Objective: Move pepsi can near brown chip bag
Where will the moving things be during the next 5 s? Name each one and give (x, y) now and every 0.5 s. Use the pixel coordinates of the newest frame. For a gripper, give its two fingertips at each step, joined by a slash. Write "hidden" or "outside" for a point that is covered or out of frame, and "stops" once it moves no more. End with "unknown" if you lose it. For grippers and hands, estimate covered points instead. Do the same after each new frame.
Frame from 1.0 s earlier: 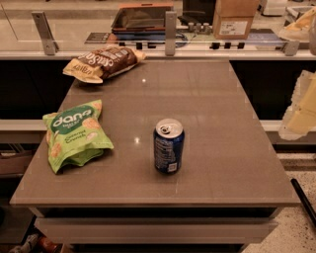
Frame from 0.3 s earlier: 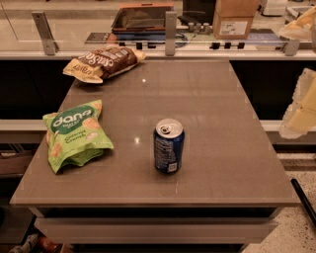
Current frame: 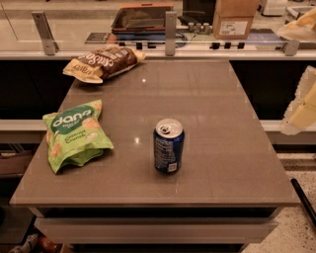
robot gripper with yellow fingers: (278, 33)/(284, 130) (262, 52)/(268, 137) (244, 68)/(248, 146) (226, 82)/(227, 156) (207, 97)/(205, 166) (197, 100)/(192, 170) (187, 104)/(179, 174) (176, 110)/(168, 171) (165, 122)/(161, 154) (163, 121)/(159, 152) (162, 122)/(158, 152)

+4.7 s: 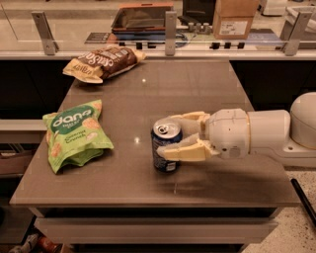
blue pepsi can: (166, 145) (166, 146) (164, 139) (167, 112) (166, 82) (157, 62) (149, 58) (142, 61) (134, 64) (132, 66) (130, 66)
robot gripper with yellow fingers: (162, 121)/(159, 151) (162, 122)/(158, 152) (161, 115)/(156, 144) (164, 89)/(157, 114) (163, 61)/(154, 82) (154, 42)/(144, 60) (146, 39)/(137, 55) (140, 43)/(131, 59) (133, 48)/(125, 62) (130, 50)/(122, 63) (129, 50)/(121, 63)

